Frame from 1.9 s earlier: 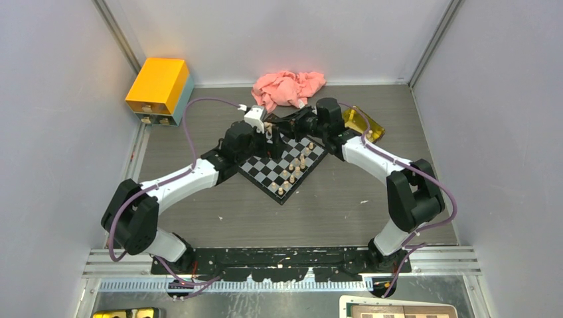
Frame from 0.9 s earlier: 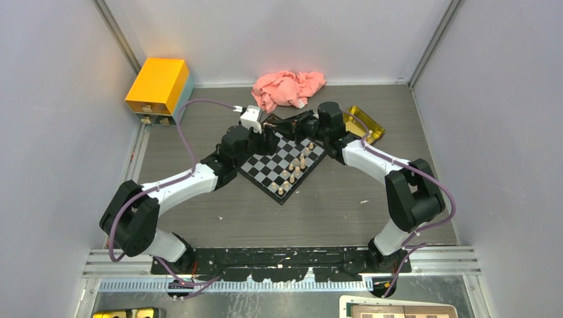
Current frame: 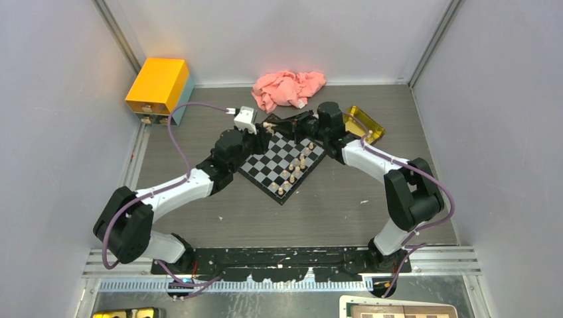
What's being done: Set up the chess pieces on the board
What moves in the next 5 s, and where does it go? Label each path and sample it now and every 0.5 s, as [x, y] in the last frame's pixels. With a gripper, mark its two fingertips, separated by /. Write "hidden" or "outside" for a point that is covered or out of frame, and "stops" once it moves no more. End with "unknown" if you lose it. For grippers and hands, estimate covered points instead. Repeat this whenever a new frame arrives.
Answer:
light wooden chess piece: [268, 126] [268, 123] [267, 120] [266, 119] [266, 118] [266, 117] [268, 113] [292, 108] [307, 134] [318, 155] [317, 160]
robot's left gripper: [264, 131]/[271, 133] [261, 132]/[269, 134] [258, 129]/[273, 132] [260, 128]/[275, 131] [260, 120]/[274, 122] [268, 120]/[269, 120] [262, 125]/[265, 126] [255, 127]/[258, 127] [250, 143]/[253, 144] [247, 155]/[250, 155] [248, 157]/[251, 158]
robot's right gripper: [272, 124]/[272, 127] [272, 123]/[272, 126] [271, 119]/[271, 122] [270, 118]/[269, 122] [270, 116]/[270, 120] [269, 117]/[269, 120] [270, 113]/[269, 116] [295, 104]/[295, 107] [310, 130]/[312, 131] [318, 153]/[321, 153] [317, 157]/[320, 157]

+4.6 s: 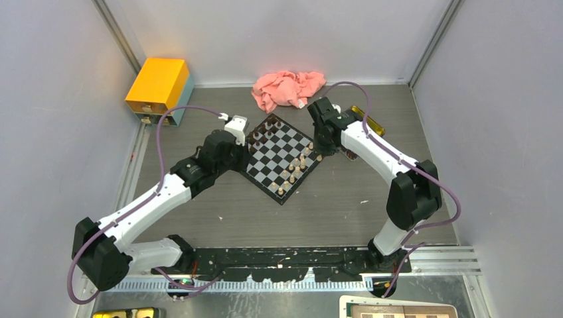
light wooden chess piece: [319, 157] [317, 161] [313, 160] [310, 159] [309, 158] [309, 158] [305, 157] [263, 149] [270, 152] [271, 143] [274, 136]
robot's left gripper: [247, 155]/[250, 156] [248, 158]/[251, 158] [249, 158]/[252, 159] [249, 159]/[252, 160] [250, 159]/[253, 160] [251, 158]/[254, 159] [253, 155]/[256, 156] [266, 156]/[268, 158] [275, 163]/[276, 164] [275, 149]/[276, 150] [279, 144]/[280, 145]
robot's right gripper: [319, 154]/[322, 155] [316, 158]/[319, 158] [312, 158]/[315, 158] [309, 157]/[312, 157] [308, 158]/[311, 158] [307, 158]/[312, 158] [306, 149]/[313, 149] [303, 132]/[310, 133] [284, 129]/[289, 131] [275, 130]/[278, 133] [272, 128]/[274, 131]

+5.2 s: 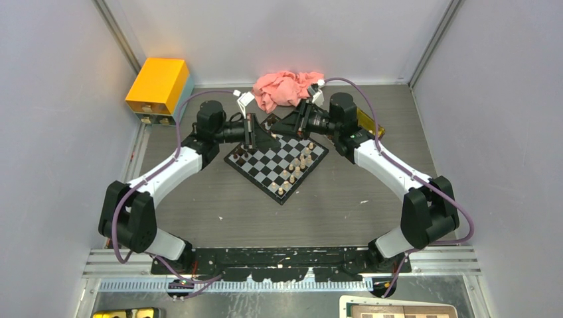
light wooden chess piece: [274, 136] [274, 136] [274, 135] [274, 134] [274, 143] [273, 133] [275, 119] [279, 107] stops
robot's left gripper: [279, 143]/[280, 143] [280, 143]/[280, 143] [279, 141]/[280, 141] [279, 141]/[280, 141] [278, 139]/[280, 139] [274, 136]/[277, 136] [258, 123]/[264, 123] [264, 118]/[271, 119] [268, 107]/[274, 107] [270, 107]/[276, 108] [271, 110]/[278, 110]
robot's right gripper: [272, 128]/[274, 130] [272, 129]/[274, 131] [273, 131]/[275, 134] [273, 132]/[274, 133] [274, 135]/[275, 137] [273, 128]/[274, 130] [277, 112]/[277, 115] [285, 102]/[284, 106] [285, 102]/[284, 106] [284, 103]/[283, 106] [281, 103]/[279, 106]

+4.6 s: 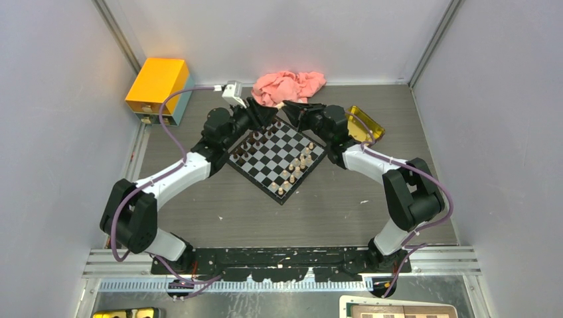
light wooden chess piece: [279, 105] [277, 105] [276, 105] [276, 105] [275, 105] [276, 107] [281, 111] [301, 132] [303, 135] [305, 139] [294, 141]
robot's left gripper: [270, 108]/[277, 108] [272, 109]/[278, 110] [274, 108]/[276, 109] [275, 108]/[275, 108] [273, 109]/[274, 109] [271, 110]/[271, 110] [278, 114]/[279, 114] [298, 133]/[299, 134] [299, 136]/[299, 137] [304, 138]/[304, 139] [310, 145]/[310, 146]
robot's right gripper: [284, 102]/[283, 106] [280, 103]/[278, 106] [279, 103]/[278, 106] [279, 102]/[278, 106] [278, 103]/[276, 107] [278, 104]/[276, 114] [305, 112]/[308, 121] [323, 120]/[329, 127] [328, 127]/[336, 128] [338, 139]/[348, 139] [336, 143]/[345, 144]

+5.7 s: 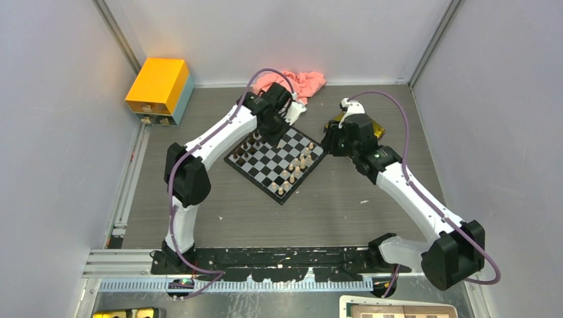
light wooden chess piece: [281, 144] [277, 150] [275, 156] [274, 158] [274, 158] [274, 158] [274, 158] [274, 158] [274, 158] [276, 158] [286, 148]
robot's left gripper: [276, 145]/[276, 146] [273, 153]/[273, 154] [274, 157]/[274, 157] [273, 157]/[277, 161] [272, 146]/[278, 151] [233, 135]/[243, 140] [221, 148]/[231, 151] [222, 149]/[233, 151] stops
robot's right gripper: [323, 143]/[332, 143] [319, 144]/[328, 144] [319, 143]/[328, 143] [318, 143]/[327, 143] [316, 144]/[325, 144] [282, 143]/[292, 142] [269, 156]/[279, 154] [272, 161]/[283, 158] [271, 159]/[278, 157] [274, 158]/[278, 157] [283, 140]/[286, 140]

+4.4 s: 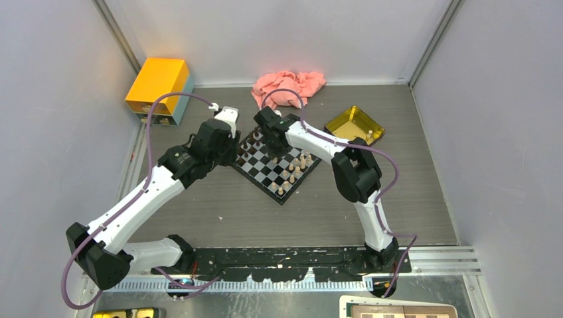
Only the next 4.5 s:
light wooden chess piece: [274, 159] [282, 149] [310, 148] [313, 153] stops
robot's left gripper: [225, 150]/[235, 152] [225, 150]/[236, 152] [220, 149]/[244, 155] [218, 149]/[246, 156] stops
robot's right gripper: [274, 158]/[277, 157] [280, 145]/[284, 145] [312, 140]/[316, 140] [318, 148]/[321, 148] [317, 151]/[321, 151] [315, 154]/[319, 154] stops

